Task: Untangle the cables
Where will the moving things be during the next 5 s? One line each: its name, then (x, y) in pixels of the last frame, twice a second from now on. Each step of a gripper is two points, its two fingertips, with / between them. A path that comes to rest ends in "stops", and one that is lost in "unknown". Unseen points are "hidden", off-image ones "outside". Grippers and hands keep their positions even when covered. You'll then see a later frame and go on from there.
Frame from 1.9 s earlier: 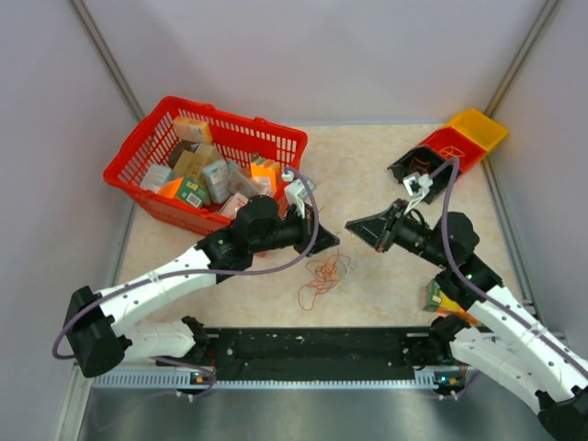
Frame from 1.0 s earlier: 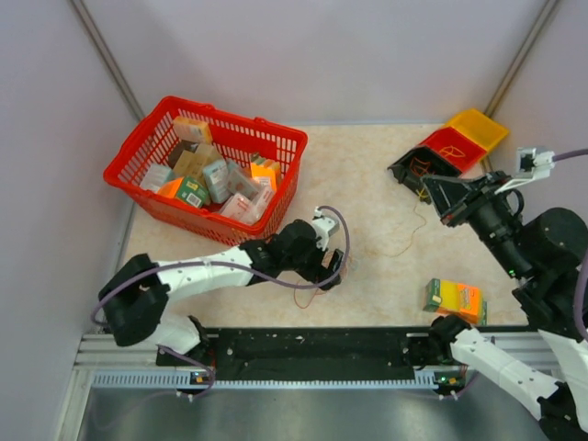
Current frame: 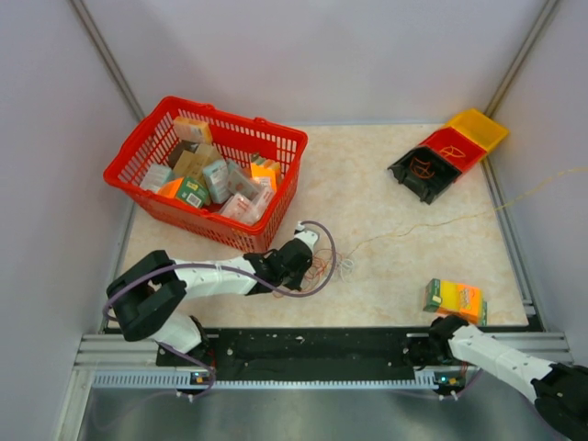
yellow cable: (467, 218) (531, 223) (518, 141) (443, 159) (411, 223) (399, 269) (396, 301) (390, 294) (386, 281) (381, 283) (375, 283)
robot's left gripper: (299, 277)/(299, 277) (300, 274)/(300, 274) (300, 276)/(301, 276) (302, 260)/(318, 272) (303, 259)/(320, 272) (303, 258)/(319, 272) (307, 262)/(322, 276) (308, 263)/(322, 277) (308, 263)/(323, 277) (320, 270)/(333, 281) (338, 272)/(350, 278)
robot's right gripper: outside outside outside (495, 61)/(496, 61) (425, 107)/(425, 107) (397, 216)/(397, 216) (398, 266)/(403, 267) (385, 240)/(388, 241) (369, 236)/(397, 242) (367, 262)/(387, 271) (374, 264)/(387, 272)

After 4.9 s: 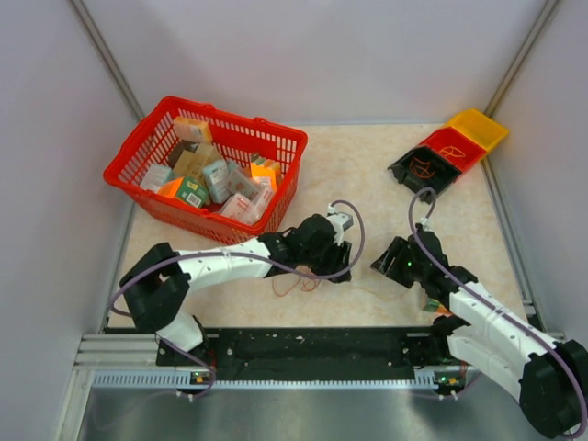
yellow cable: (375, 283) (375, 283) (375, 283) (369, 254) (378, 262) (381, 277) (383, 279) (384, 280) (387, 274) (414, 214) (443, 158)
robot's left gripper: (338, 272)/(349, 278) (338, 273)/(349, 277) (348, 272)/(348, 272) (368, 219)/(368, 219) (385, 244)/(385, 244) (379, 277)/(379, 277) (380, 278)/(380, 278) (381, 279)/(381, 279) (378, 281)/(379, 282) (347, 248)/(361, 264) (322, 262)/(336, 280)
robot's right gripper: (373, 265)/(387, 272) (376, 264)/(389, 272) (375, 262)/(390, 272) (386, 244)/(406, 258) (395, 253)/(413, 270) (399, 263)/(417, 289) (391, 254)/(409, 279) (380, 245)/(397, 267) (386, 258)/(386, 258) (420, 175)/(421, 175) (453, 130)/(453, 131)

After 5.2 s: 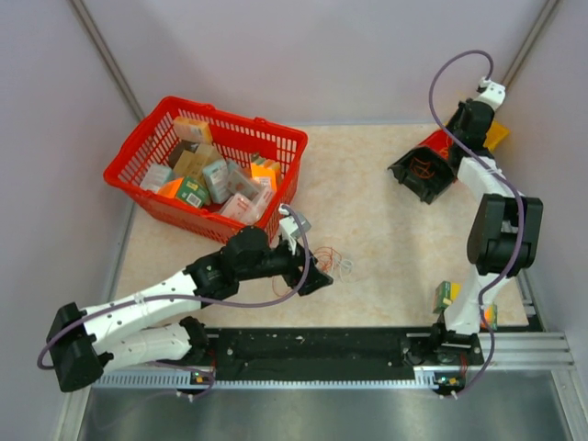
yellow cable: (449, 152) (449, 151) (450, 147) (450, 145) (451, 148) (451, 152) (446, 153) (433, 151) (415, 200) (406, 239) (398, 247)
robot's right gripper: (457, 117)/(457, 117) (448, 132)/(448, 132) (447, 151)/(447, 151) (446, 157)/(448, 159) (443, 141)/(453, 149) (449, 128)/(459, 136) (424, 142)/(424, 142) (431, 65)/(431, 65) (410, 109)/(410, 109) (366, 218)/(372, 236) (359, 252)/(368, 267)

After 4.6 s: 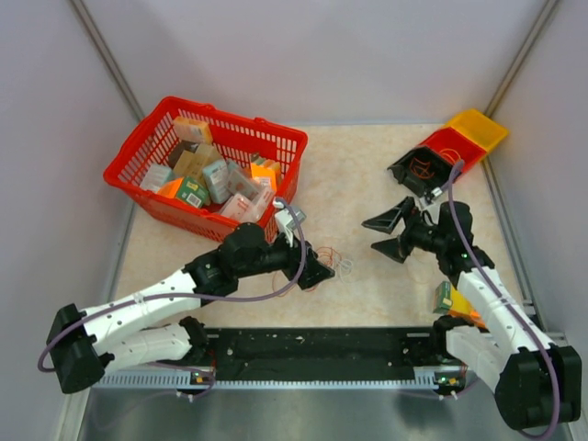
yellow cable: (402, 244) (396, 247) (389, 248) (385, 249) (385, 248) (372, 245) (366, 262) (362, 279) (359, 283) (361, 284) (383, 250)
robot's left gripper: (318, 256)/(334, 272) (322, 249)/(336, 263) (335, 236)/(346, 250) (365, 236)/(372, 265) (385, 233)/(385, 233) (384, 184)/(384, 184) (371, 216)/(371, 216) (375, 224)/(375, 224) (371, 229)/(371, 229) (372, 230)/(372, 230) (348, 227)/(360, 245)
robot's right gripper: (363, 223)/(371, 244) (360, 255)/(366, 266) (366, 267)/(365, 271) (369, 271)/(366, 272) (370, 273)/(367, 274) (353, 293)/(360, 297) (374, 261)/(400, 274) (376, 247)/(399, 252) (368, 244)/(388, 242) (372, 249)/(372, 249) (384, 232)/(385, 232)

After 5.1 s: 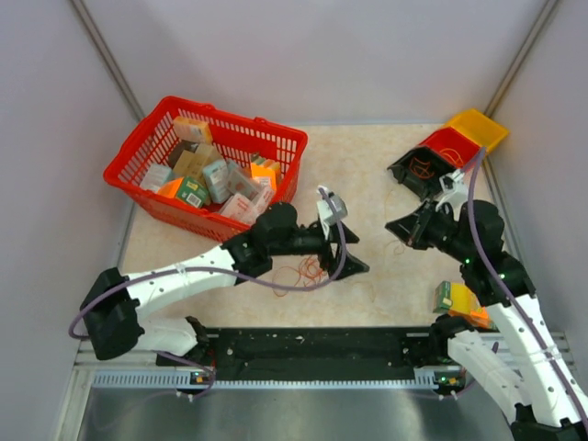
yellow cable: (391, 237) (406, 222) (399, 234) (379, 257) (366, 268) (362, 270) (362, 270) (362, 267) (374, 260) stops
robot's left gripper: (359, 240)/(368, 265) (376, 274)/(379, 285) (385, 264)/(385, 264) (388, 233)/(388, 233) (391, 234)/(391, 234) (390, 238)/(390, 238) (391, 237)/(391, 237) (380, 226)/(380, 226) stops
robot's right gripper: (388, 224)/(388, 224) (395, 217)/(396, 217) (394, 234)/(395, 234) (381, 253)/(381, 253) (381, 255)/(382, 255) (374, 252)/(386, 258) (370, 253)/(388, 261) (383, 248)/(410, 261) (417, 217)/(443, 236) (401, 221)/(424, 236) (387, 223)/(405, 234)

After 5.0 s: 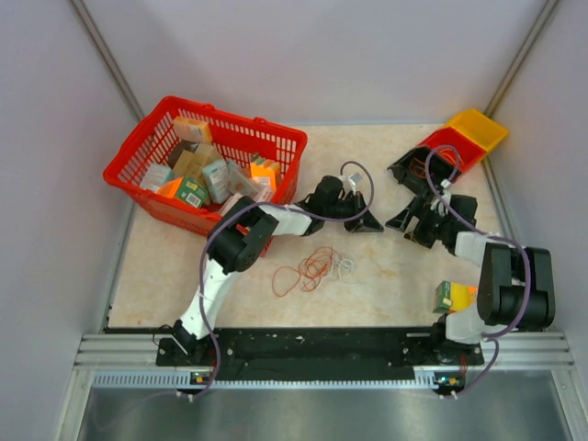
yellow cable: (375, 259) (375, 259) (371, 261) (369, 263) (384, 249) (393, 230) (432, 171) (442, 160) (450, 154) stops
robot's left gripper: (382, 227)/(382, 227) (382, 227)/(382, 227) (382, 227)/(382, 227) (381, 228)/(381, 228) (367, 220)/(383, 214) (351, 213)/(364, 214) (322, 266)/(338, 287) (310, 271)/(323, 293) stops
robot's right gripper: (386, 224)/(404, 234) (368, 229)/(389, 232) (358, 240)/(382, 237) (370, 238)/(370, 238) (384, 232)/(384, 231) (384, 236)/(384, 236) (446, 158)/(446, 158) (463, 121)/(463, 121) (451, 142)/(451, 142) (448, 146)/(449, 146) (444, 156)/(452, 159)

